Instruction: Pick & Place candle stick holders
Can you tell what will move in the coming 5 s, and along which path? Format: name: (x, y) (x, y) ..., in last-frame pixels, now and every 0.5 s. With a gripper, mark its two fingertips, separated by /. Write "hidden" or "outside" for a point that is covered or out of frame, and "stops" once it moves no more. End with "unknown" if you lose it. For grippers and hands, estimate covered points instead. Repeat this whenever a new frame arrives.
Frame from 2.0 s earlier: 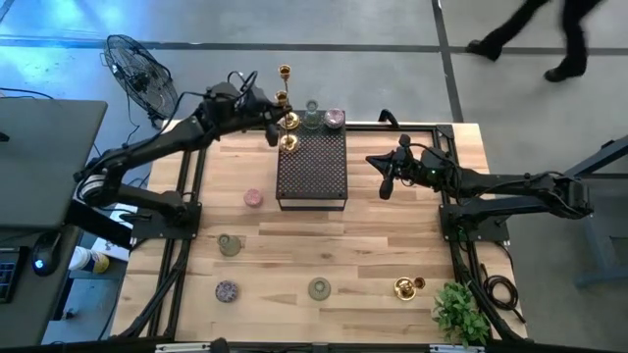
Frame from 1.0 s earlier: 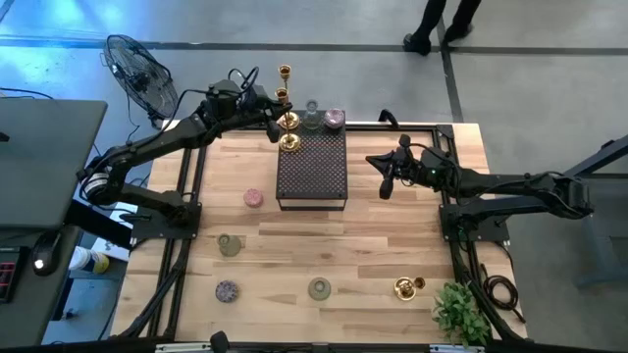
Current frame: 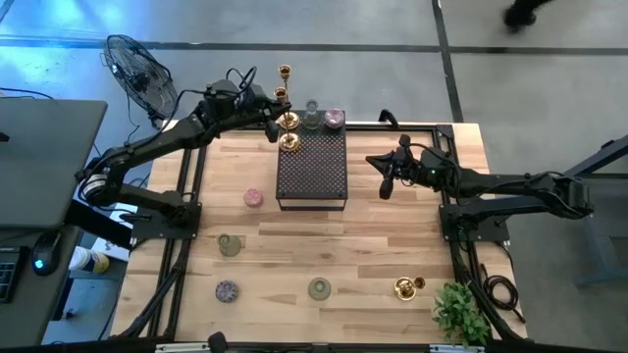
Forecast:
robot's left gripper: (289, 103)/(290, 104) (289, 104)/(289, 105) (287, 103)/(290, 108) (277, 108)/(283, 118) (256, 148)/(259, 154) (265, 192)/(265, 193) (249, 218)/(249, 219) (219, 230)/(225, 246) (218, 227)/(227, 246) (224, 232)/(231, 248) (230, 235)/(234, 245)

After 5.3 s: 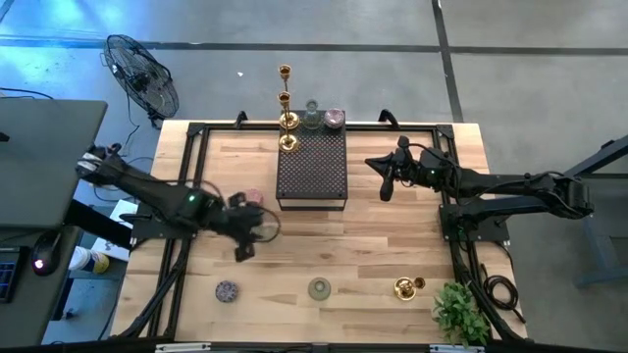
robot's left gripper: (263, 224)/(265, 235) (306, 218)/(306, 229) (315, 218)/(314, 229) (315, 220)/(314, 231) (314, 217)/(313, 234) (294, 236)/(293, 238) (272, 210)/(272, 211) (263, 184)/(263, 184) stops
robot's right gripper: (365, 160)/(365, 160) (364, 163)/(364, 163) (364, 164)/(364, 164) (364, 164)/(364, 164) (364, 164)/(364, 164) (363, 175)/(363, 175) (359, 212)/(359, 212) (337, 237)/(340, 231) (318, 235)/(327, 220) (310, 234)/(318, 218) (310, 232)/(316, 217)

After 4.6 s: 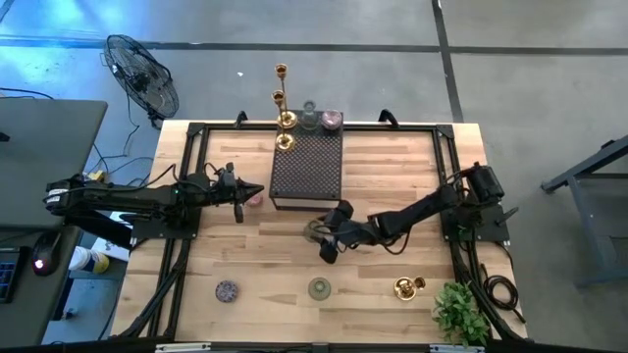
robot's right gripper: (310, 235)/(317, 218) (310, 232)/(316, 218) (315, 241)/(320, 227) (322, 236)/(326, 224) (313, 238)/(319, 218) (309, 236)/(313, 216) (309, 235)/(311, 220) (312, 238)/(313, 226) (316, 242)/(318, 229) stops

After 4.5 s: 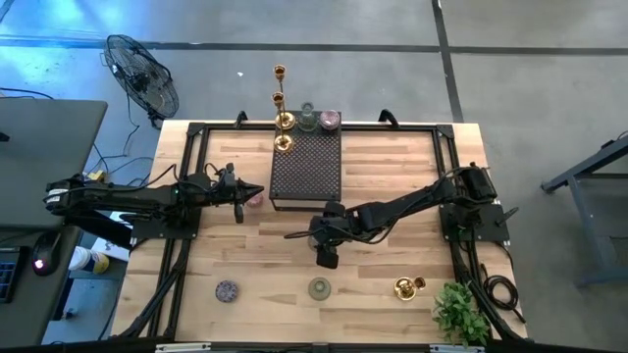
green glass candle holder: (318, 239) hidden hidden hidden (308, 122) (306, 123) (306, 124) (305, 125) (304, 126) (307, 125) (310, 129)
robot's right gripper: (314, 247)/(316, 231) (315, 243)/(316, 233) (307, 214)/(310, 203) (311, 142)/(317, 133) (308, 134)/(313, 126) (306, 134)/(311, 126) (305, 135)/(310, 126) (302, 138)/(307, 128) (298, 133)/(304, 123) (303, 124)/(309, 114) (323, 142)/(323, 142)

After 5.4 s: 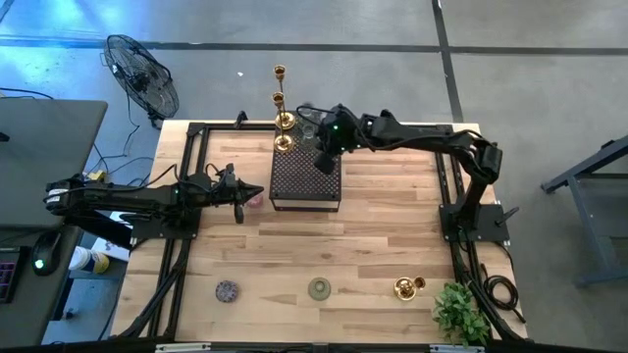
robot's left gripper: (264, 188)/(264, 189) (264, 188)/(264, 189) (264, 188)/(264, 189) (264, 189)/(264, 189) (263, 189)/(263, 189) (261, 190)/(261, 190) (246, 192)/(247, 194) (246, 192)/(258, 207) (249, 188)/(262, 205) (252, 189)/(263, 205) (254, 194)/(263, 207)
robot's right gripper: (316, 146)/(316, 146) (311, 143)/(311, 143) (317, 141)/(317, 141) (313, 140)/(313, 140) (318, 138)/(318, 138) (327, 156)/(327, 156) (351, 158)/(351, 158) stops

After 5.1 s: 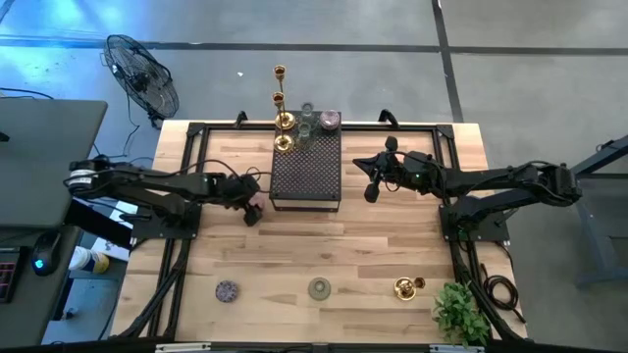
pink glass candle holder: (255, 201) (252, 225) (275, 233) (311, 235) hidden hidden hidden hidden hidden (317, 237) (317, 237)
robot's left gripper: (254, 196)/(262, 210) (254, 218)/(258, 233) (276, 226)/(280, 242) (305, 226)/(312, 244) (316, 223)/(323, 239) (315, 225)/(323, 243) (317, 227)/(324, 246) (317, 227)/(324, 245) (310, 223)/(313, 241) (294, 240)/(294, 243) (266, 211)/(266, 211)
robot's right gripper: (352, 161)/(352, 161) (352, 161)/(352, 161) (351, 166)/(351, 166) (350, 170)/(350, 169) (350, 175)/(350, 175) (349, 176)/(349, 176) (349, 176)/(349, 176) (349, 176)/(349, 176) (349, 176)/(349, 176) (348, 190)/(348, 190) (351, 216)/(351, 216)

